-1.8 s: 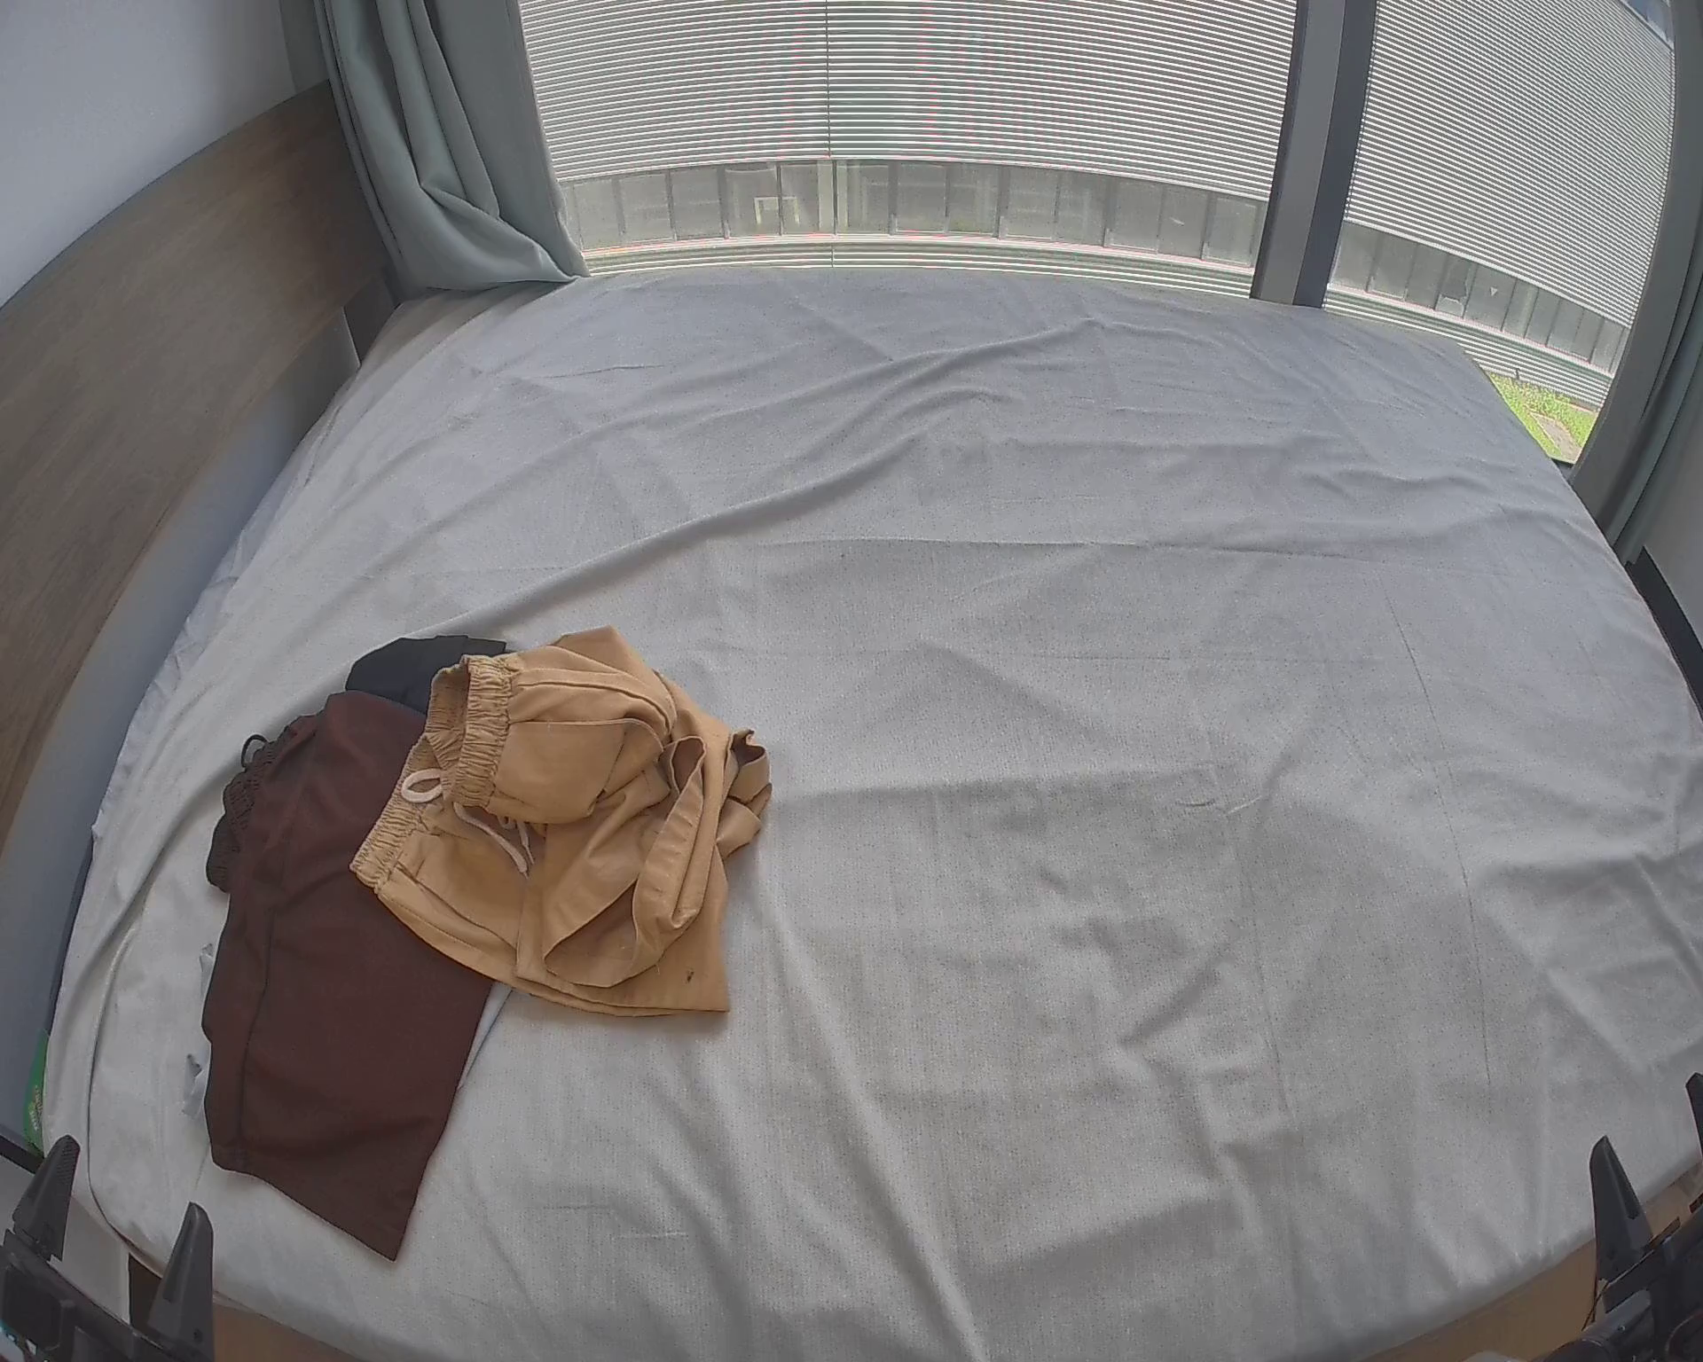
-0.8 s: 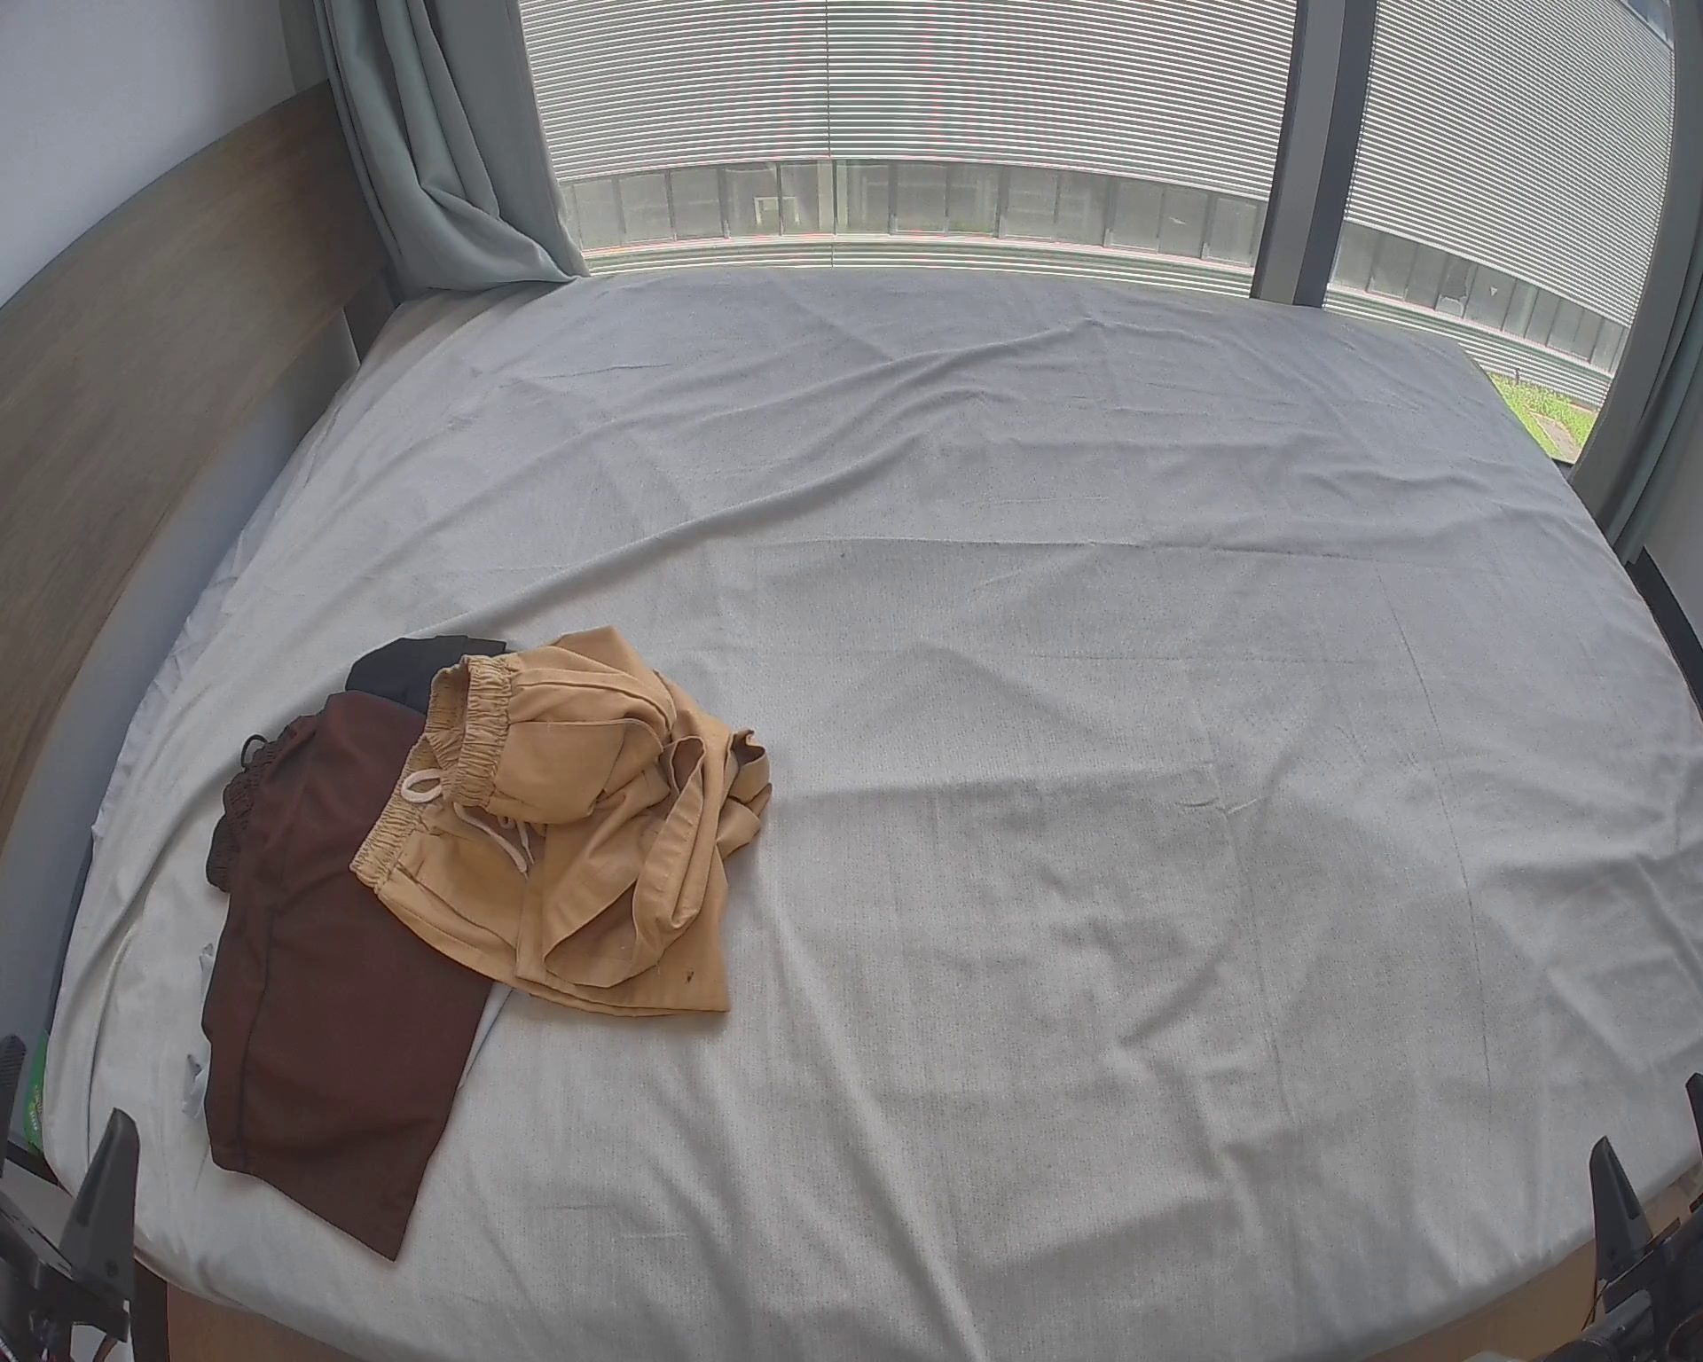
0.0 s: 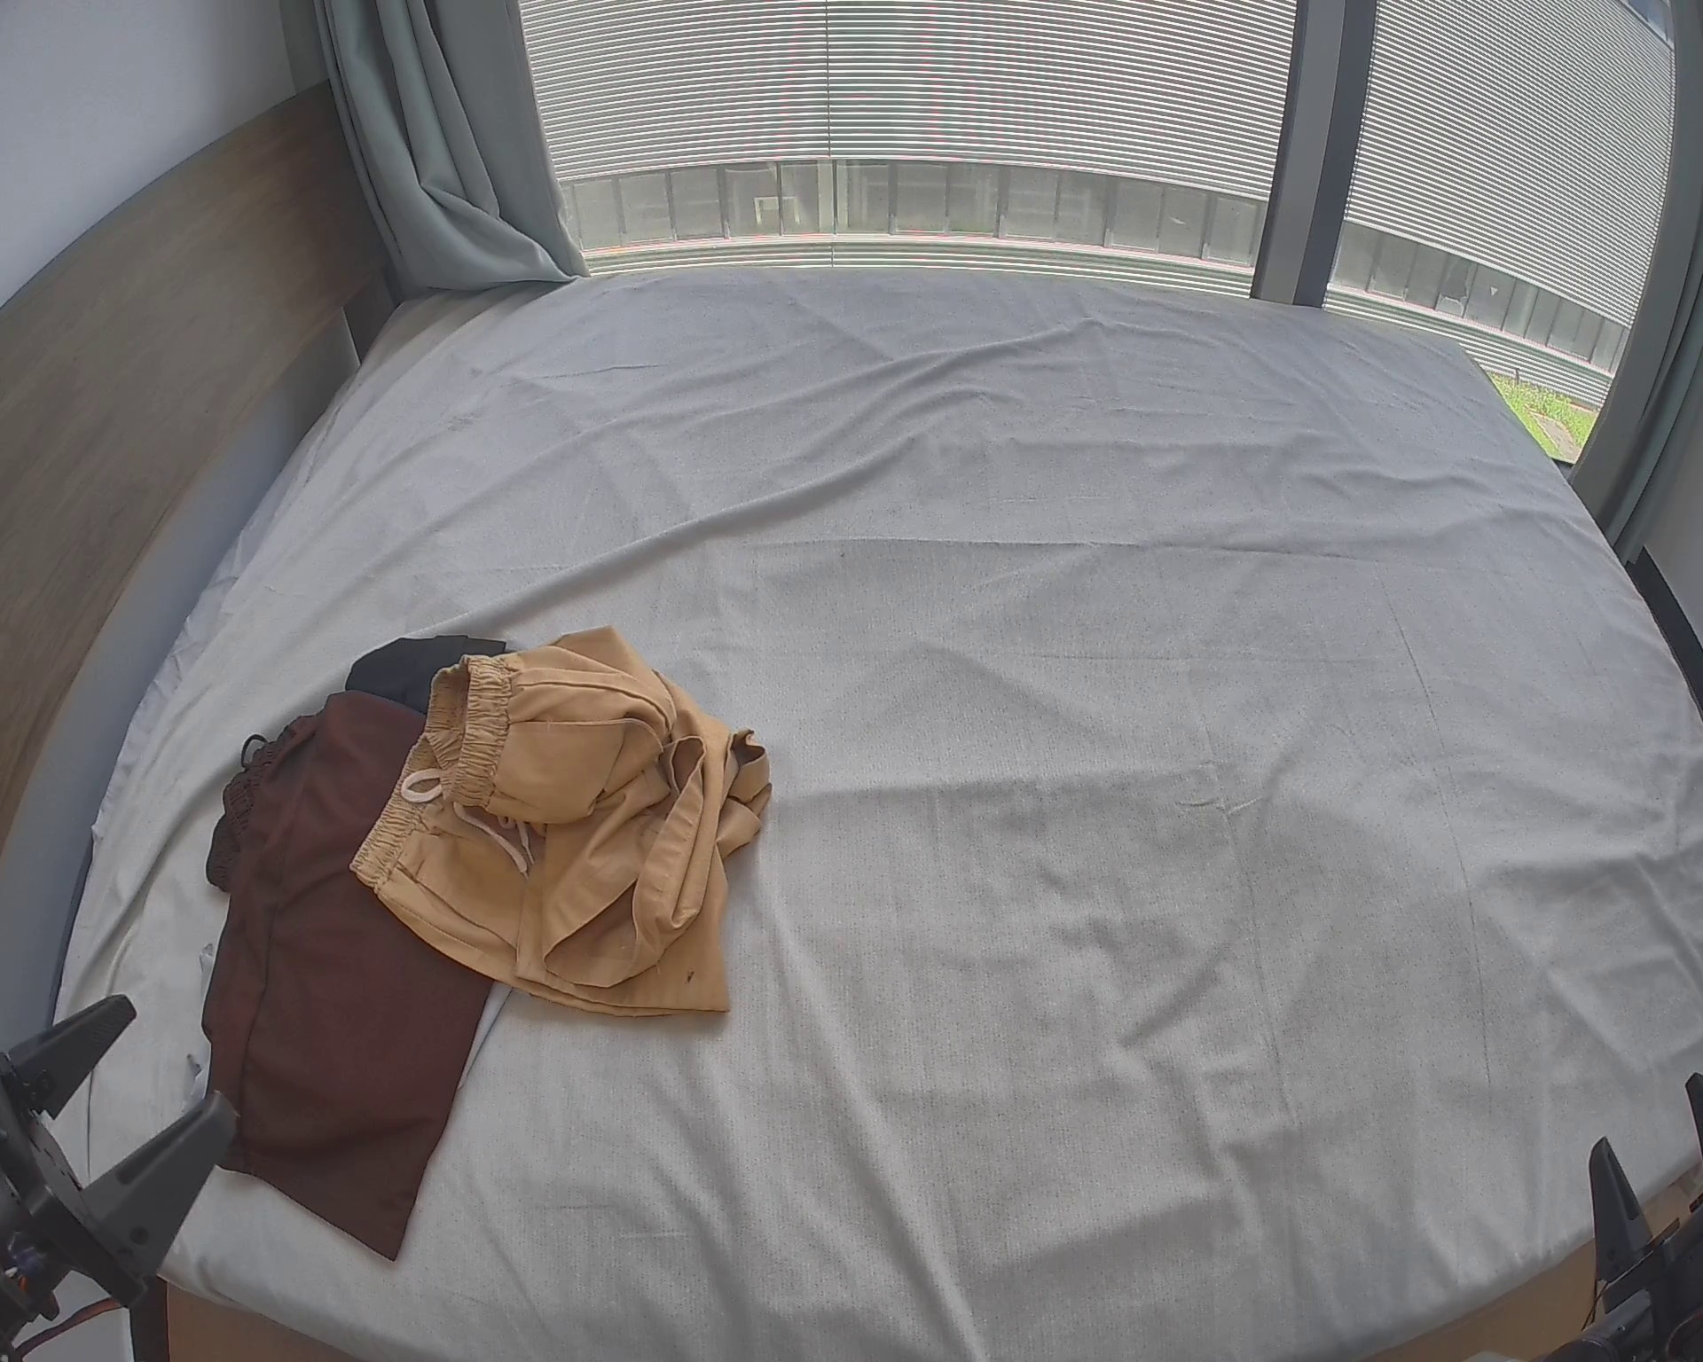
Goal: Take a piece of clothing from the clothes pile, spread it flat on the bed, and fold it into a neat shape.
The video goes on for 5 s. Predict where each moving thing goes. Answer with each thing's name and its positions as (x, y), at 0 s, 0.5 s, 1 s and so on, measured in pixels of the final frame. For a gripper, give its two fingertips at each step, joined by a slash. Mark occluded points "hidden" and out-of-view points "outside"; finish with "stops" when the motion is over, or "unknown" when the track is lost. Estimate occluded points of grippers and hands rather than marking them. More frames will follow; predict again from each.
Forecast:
robot's left gripper: (130, 1006)/(219, 1101) (219, 968)/(298, 1039) (286, 868)/(356, 905) (331, 797)/(403, 802) (373, 744)/(448, 733) (413, 721)/(482, 705) (450, 711)/(518, 693) (498, 719)/(566, 704) (517, 714)/(587, 698) (550, 713)/(554, 712) (526, 718)/(530, 716)

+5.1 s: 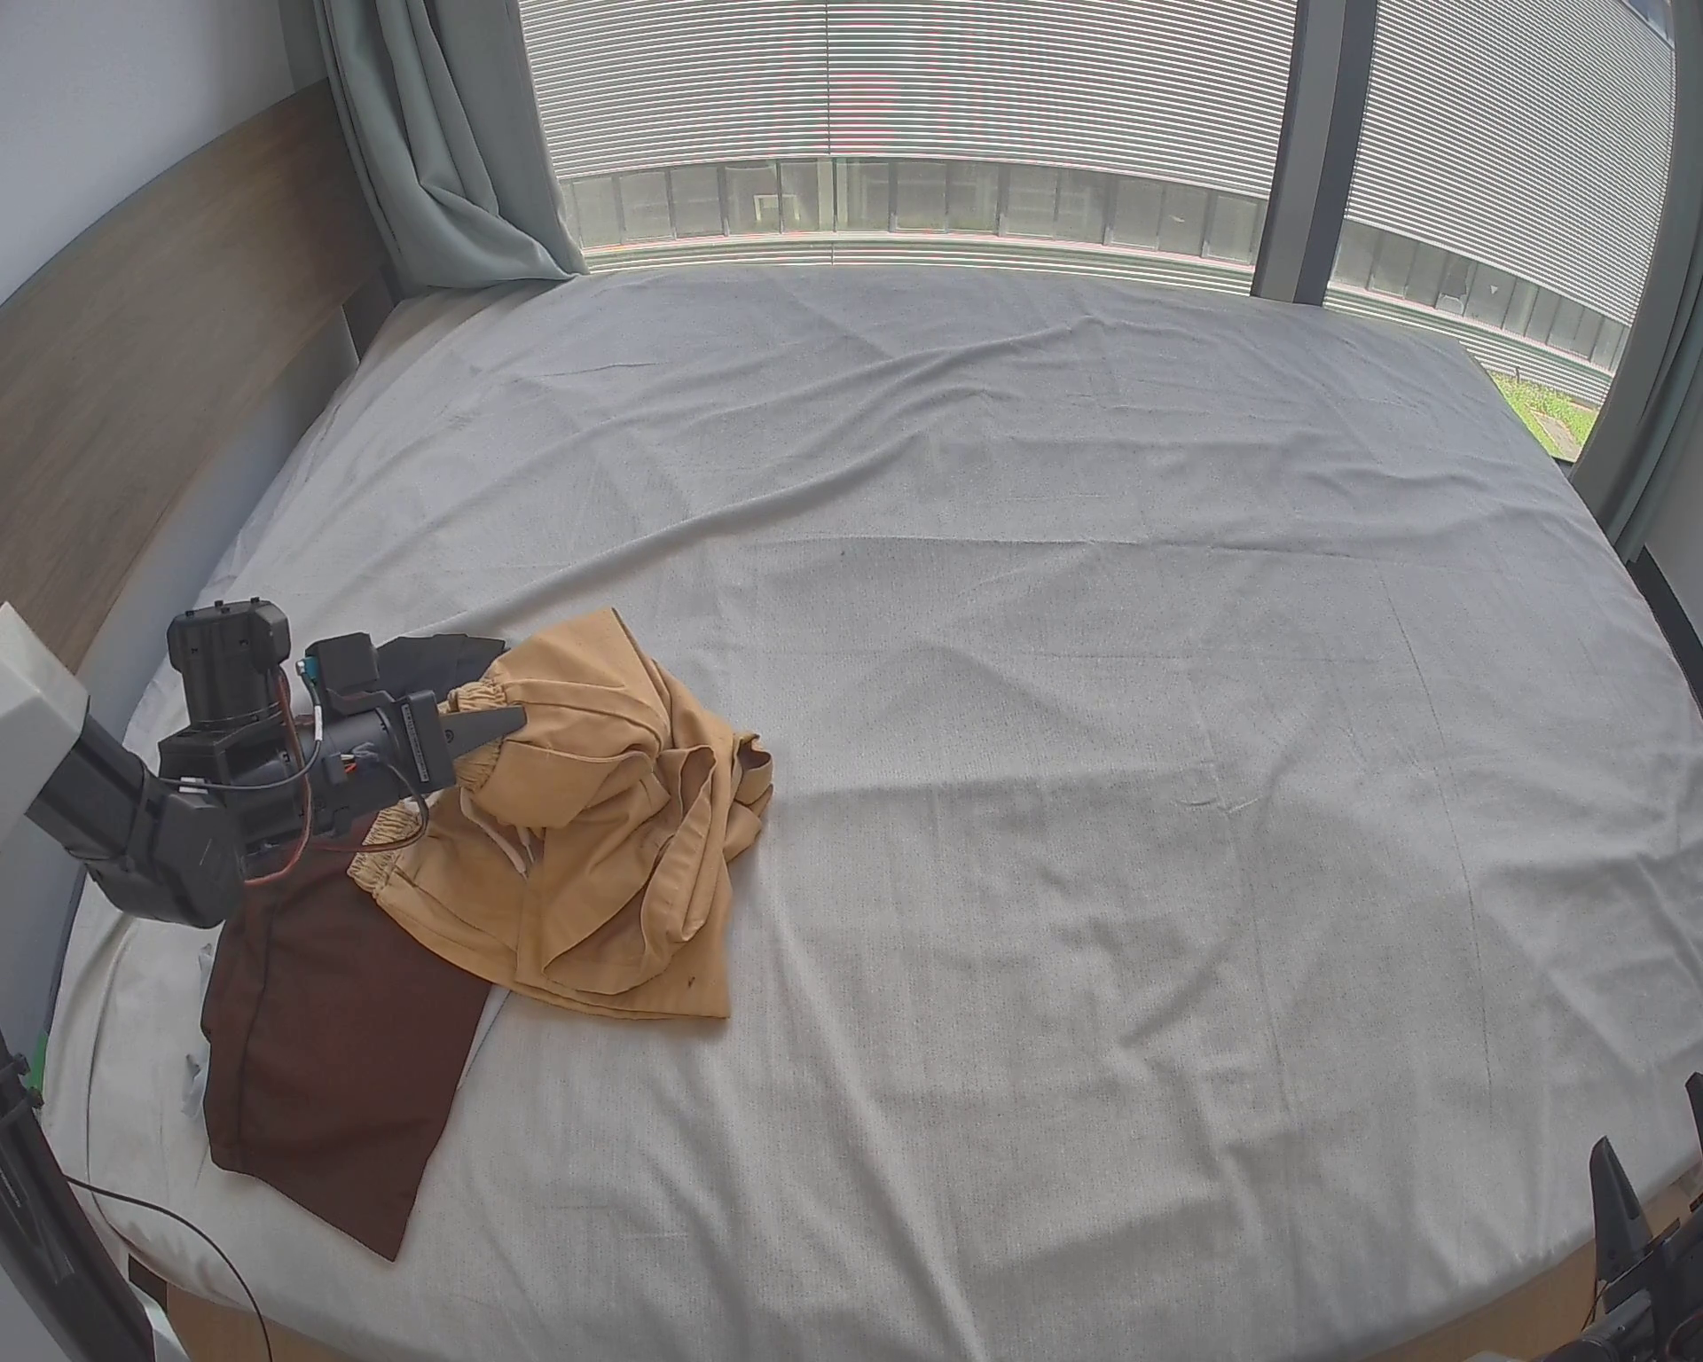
tan drawstring shorts: (575, 825) (575, 827) (576, 827) (583, 825) (600, 822) (652, 811) (788, 834) (898, 870) (1040, 894) (1163, 891) (1251, 830)
robot's left gripper: (520, 722)/(524, 721) (492, 746)/(496, 745) (485, 711)/(489, 707) (516, 645)/(519, 639) (576, 617)/(579, 610) (667, 581)/(670, 572) (874, 550)/(878, 540) (1031, 609)/(1037, 600) (1255, 637)/(1261, 628) (1400, 502)/(1405, 490) (1409, 409)/(1413, 395)

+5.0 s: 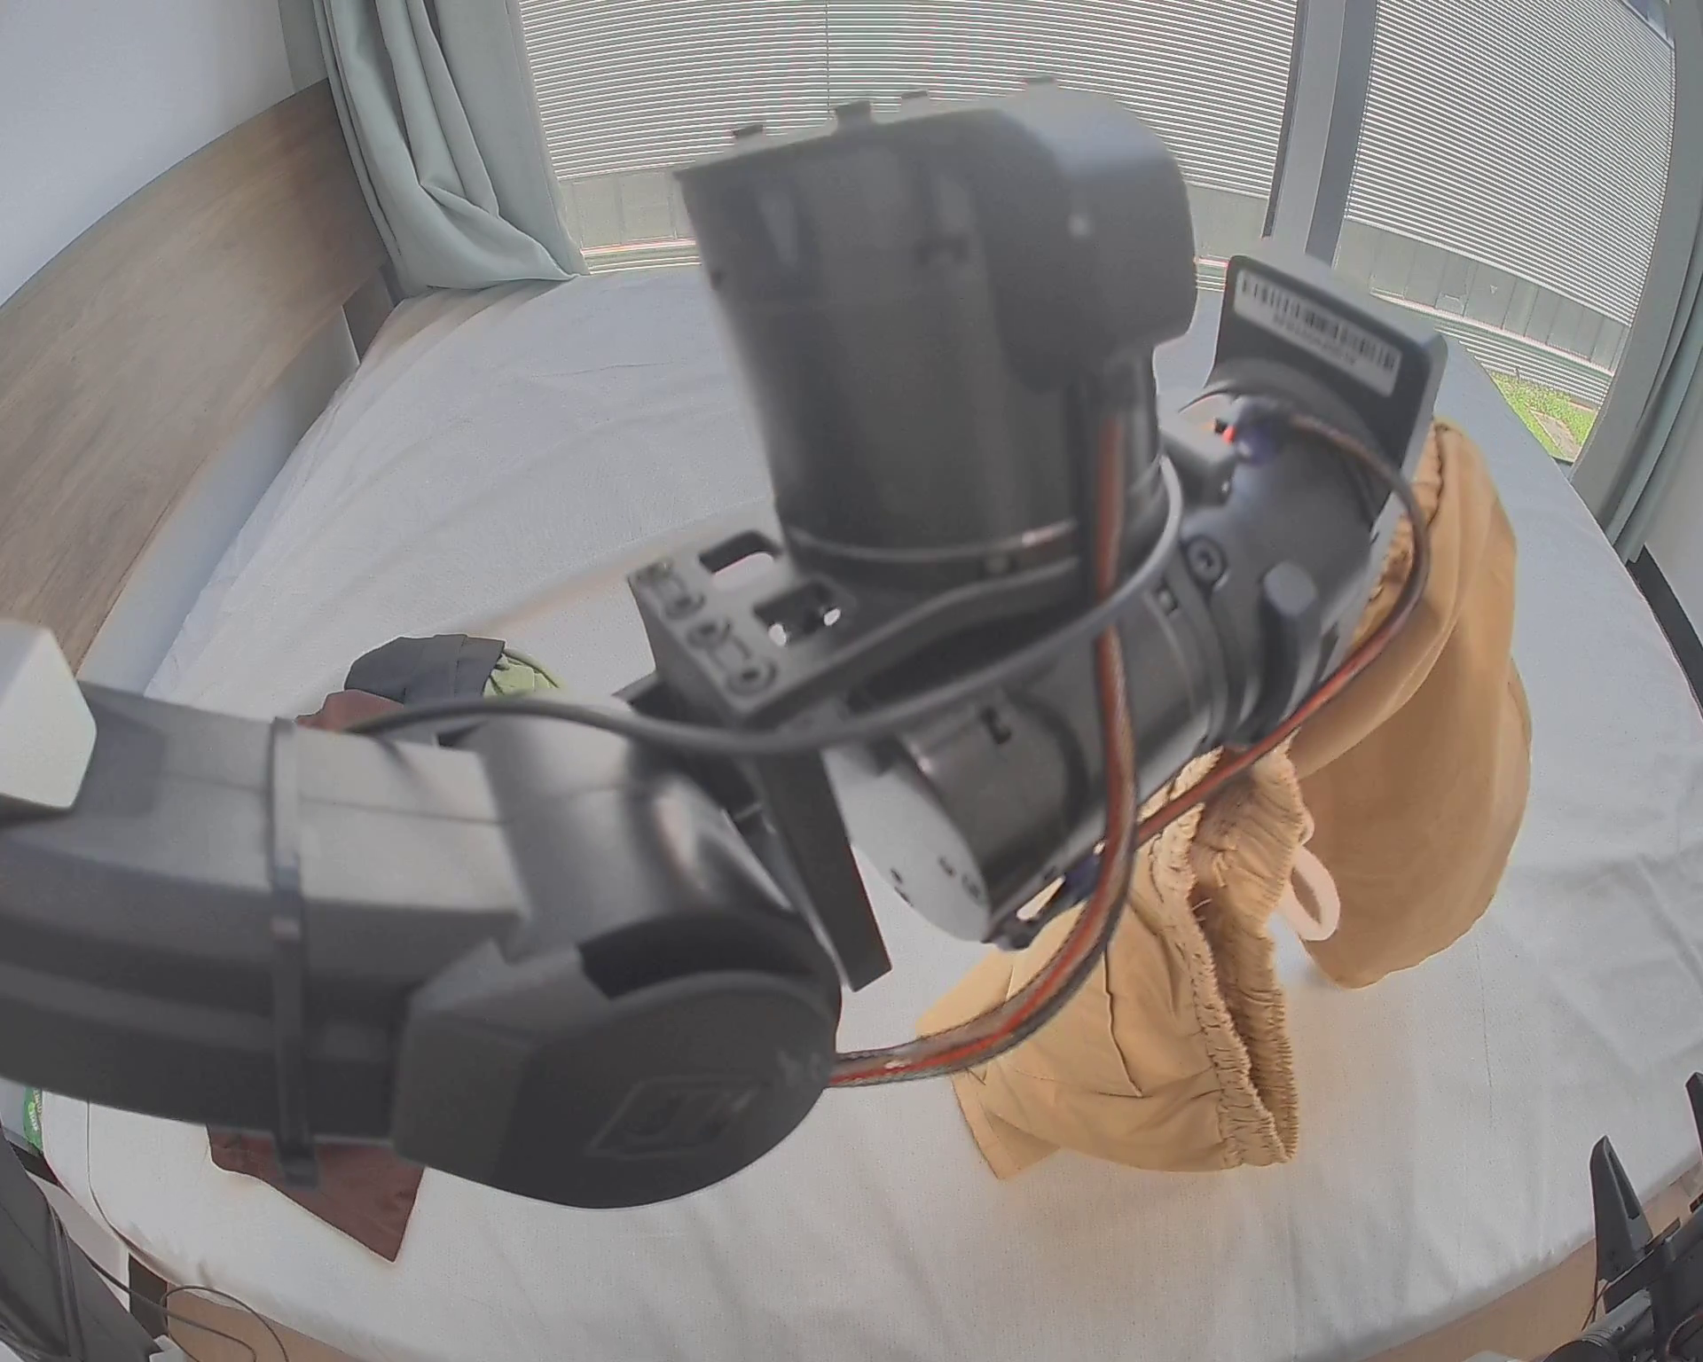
tan drawstring shorts: (1251, 830) (1127, 883) (1043, 901) (1002, 915) (966, 939) (939, 942) (910, 958) (895, 963) stops
robot's left gripper: (1409, 409)/(1413, 395) (1113, 584)/(1118, 575) (985, 621)/(989, 612) (836, 697)/(839, 690) (703, 751)/(706, 746) (628, 763)/(632, 760) (577, 801)/(582, 802) (550, 845)/(555, 847) stops
robot's right gripper: (1603, 1140)/(1692, 1077) (1603, 1140)/(1692, 1077) (1603, 1140)/(1693, 1077) (1603, 1140)/(1693, 1077) (1603, 1140)/(1692, 1077) (1603, 1140)/(1692, 1077) (1603, 1140)/(1692, 1077) (1603, 1140)/(1692, 1078) (1602, 1141)/(1692, 1077) outside (1606, 976)/(1671, 917)

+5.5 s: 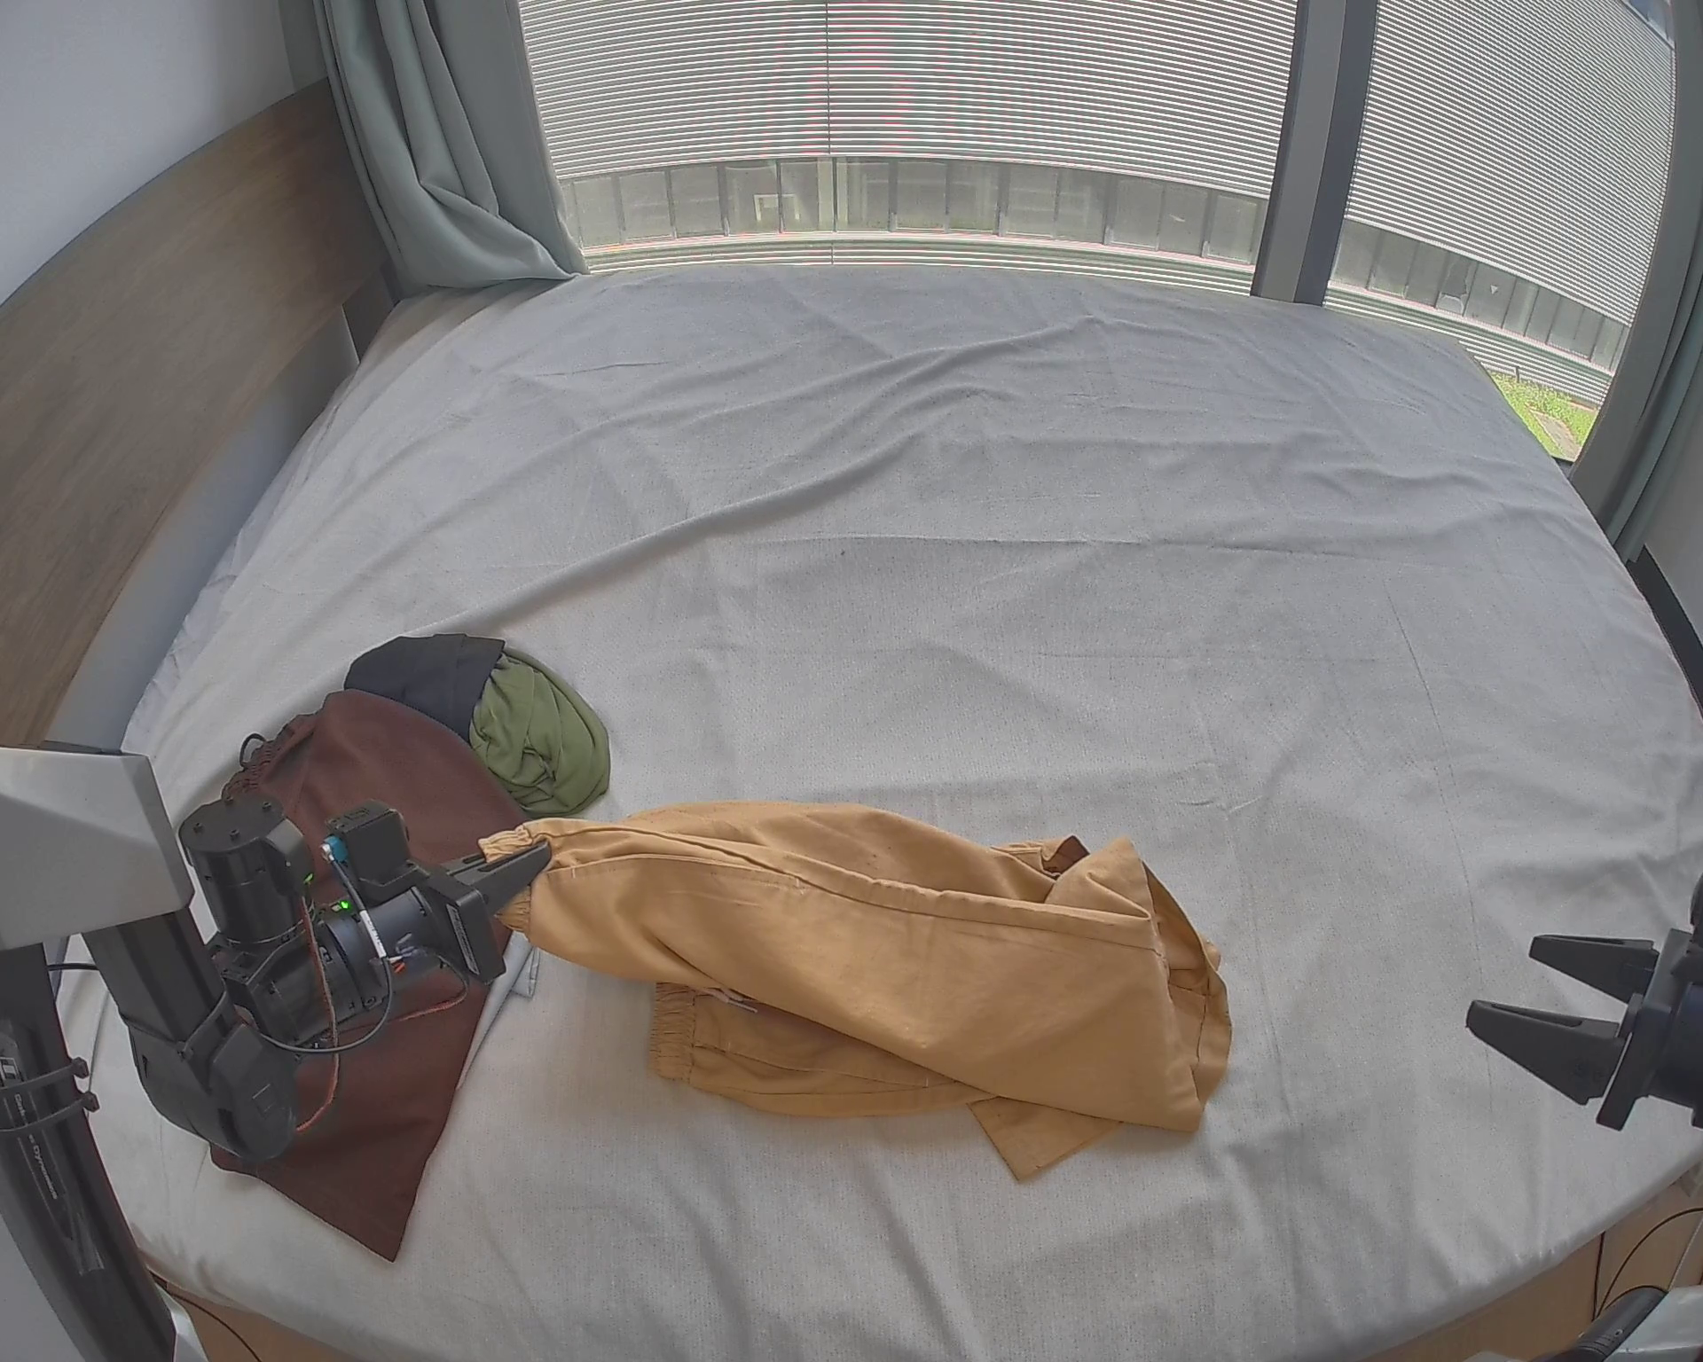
robot's right gripper: (1476, 1007)/(1537, 942) (1378, 966)/(1437, 911) (1296, 959)/(1342, 930) (1244, 962)/(1297, 942) (1186, 940)/(1239, 935) (1154, 945)/(1205, 953) (1124, 977)/(1177, 986) (1079, 984)/(1128, 995) (1121, 959)/(1161, 969) (1177, 970)/(1197, 973) (1191, 1000)/(1199, 991)

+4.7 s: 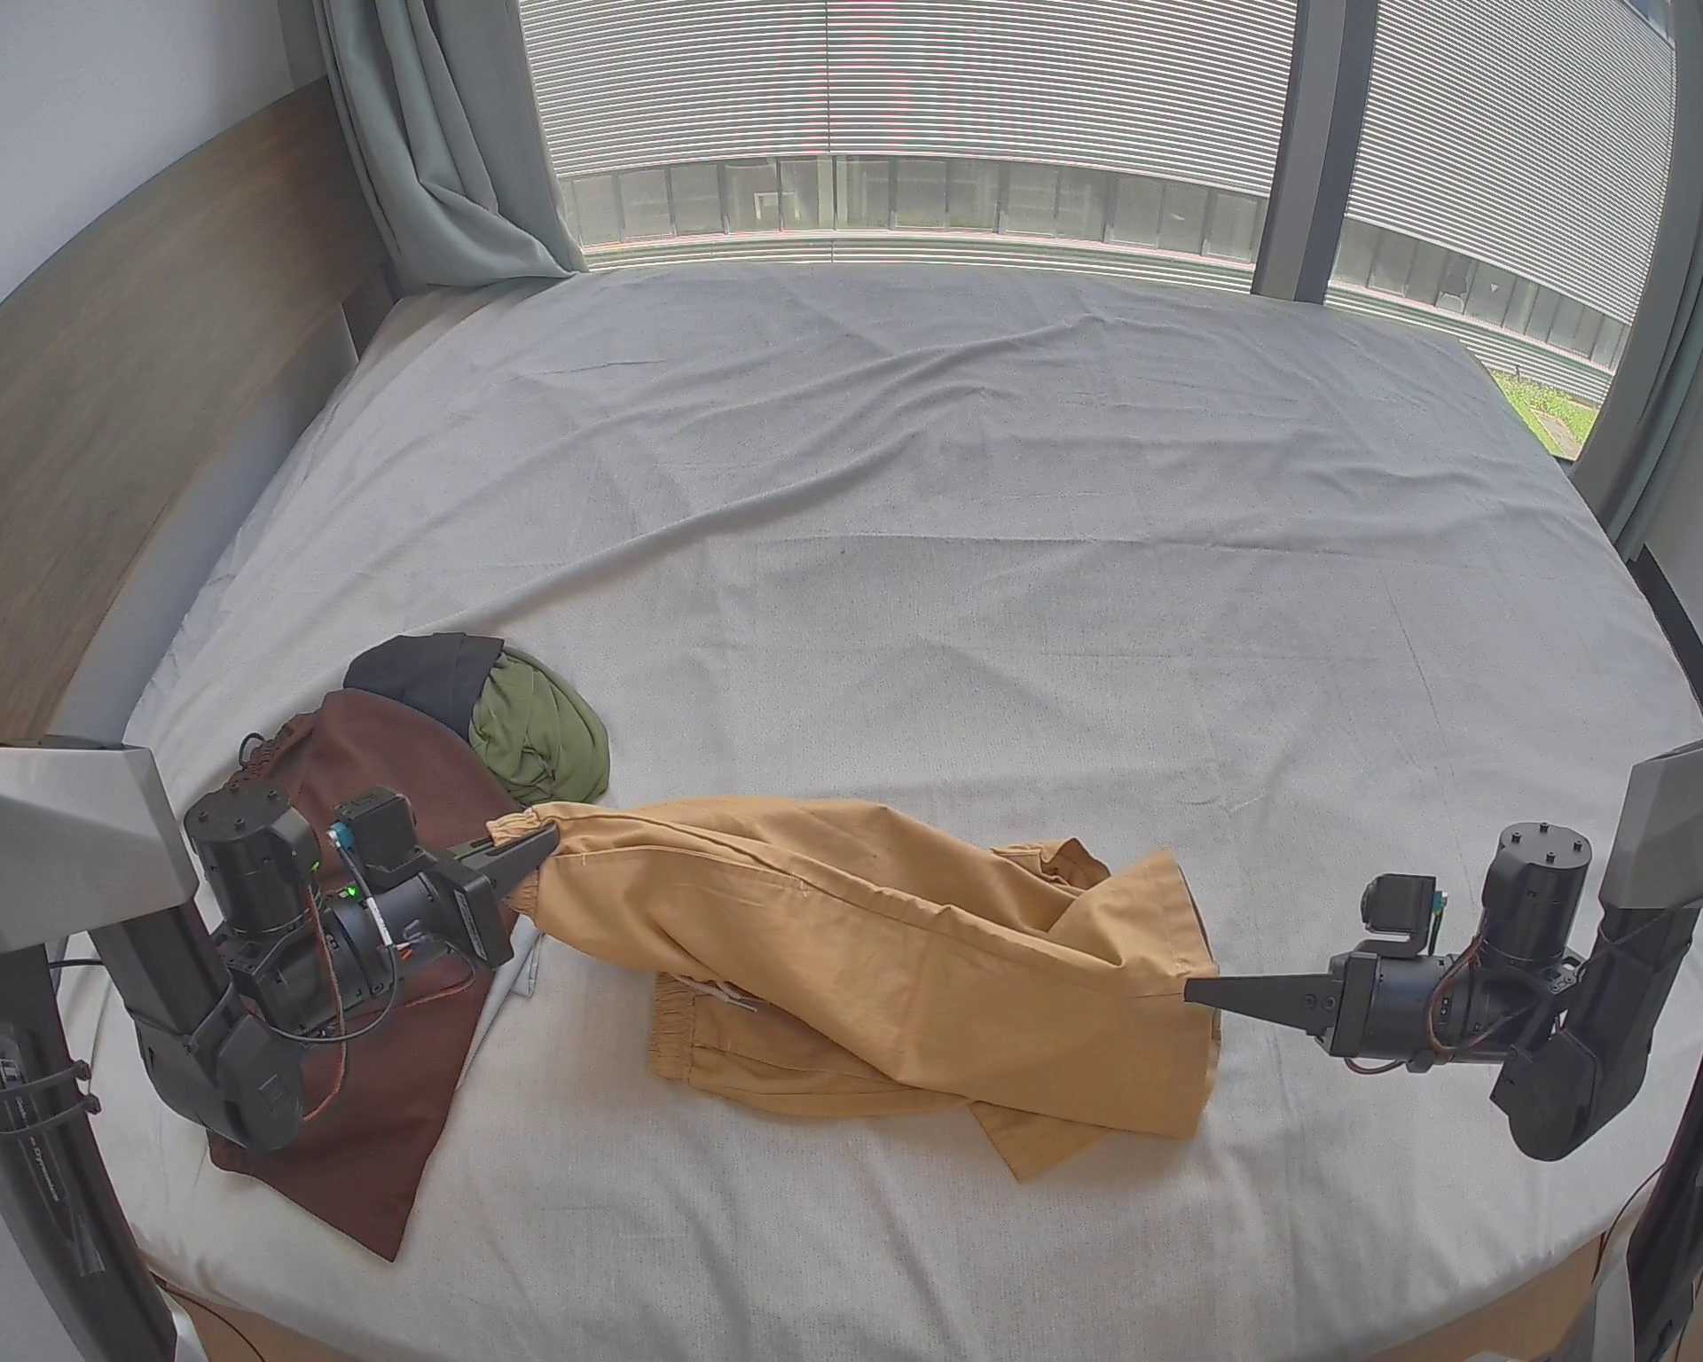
tan drawstring shorts: (891, 963) (891, 964) (891, 968) (891, 968) (891, 967) (888, 959) (880, 940) (875, 915) (873, 888) (886, 872) (897, 854)
robot's left gripper: (548, 833)/(553, 835) (550, 834)/(555, 836) (554, 836)/(559, 838) (554, 836)/(559, 838) (554, 836)/(559, 838) (551, 813)/(556, 815) (542, 753)/(547, 754) (523, 680)/(527, 681) (515, 646)/(520, 647) (526, 653)/(531, 654) (529, 656)/(533, 657)
robot's right gripper: (1189, 984)/(1201, 981) (1167, 1026)/(1178, 1005) (1124, 1048)/(1140, 1017) (1095, 1062)/(1112, 1028) (1106, 1040)/(1107, 1038) (1120, 1010)/(1121, 1008) (1158, 927)/(1158, 924) (1179, 884)/(1180, 881) (1208, 834)/(1208, 832) (1241, 764)/(1242, 764) (1280, 718)/(1280, 718)

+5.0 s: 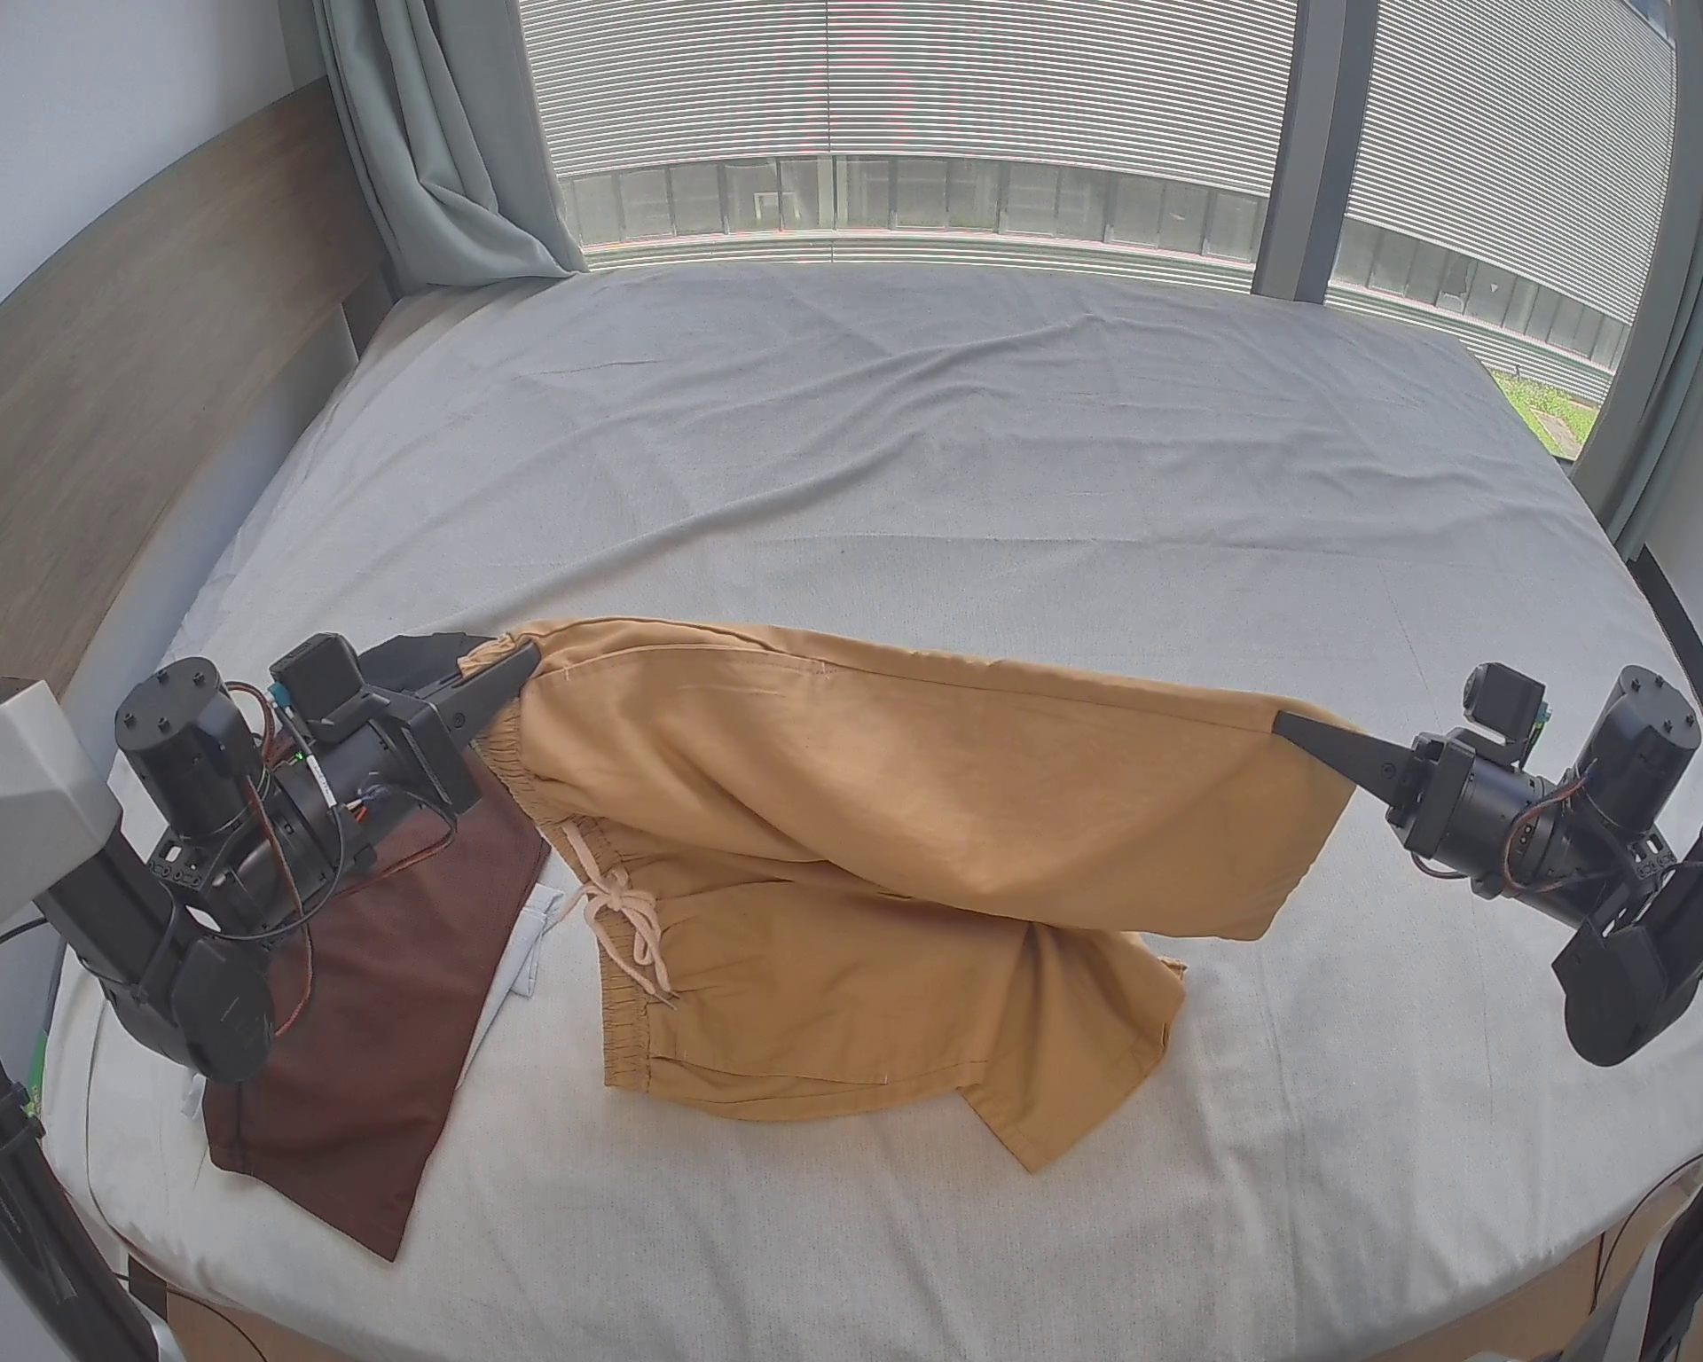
tan drawstring shorts: (897, 854) (905, 846) (907, 842) (909, 837) (908, 833) (904, 826) (899, 815) (893, 810) (886, 806) stops
robot's left gripper: (529, 656)/(533, 657) (529, 660)/(533, 661) (526, 660)/(531, 661) (527, 659)/(531, 660) (537, 662)/(542, 663) (548, 646)/(553, 646) (558, 614)/(563, 613) (568, 598)/(572, 596) (576, 588)/(580, 587) (580, 584)/(584, 582) (581, 594)/(611, 580)
robot's right gripper: (1280, 718)/(1280, 718) (1303, 689)/(1303, 690) (1311, 682)/(1312, 682) (1315, 678)/(1315, 678) (1287, 633)/(1288, 633) (1266, 612)/(1266, 613) (1241, 582)/(1242, 583) (1227, 555)/(1228, 556) (1203, 540)/(1204, 541) (1179, 538)/(1180, 538) (1169, 530)/(1177, 534)

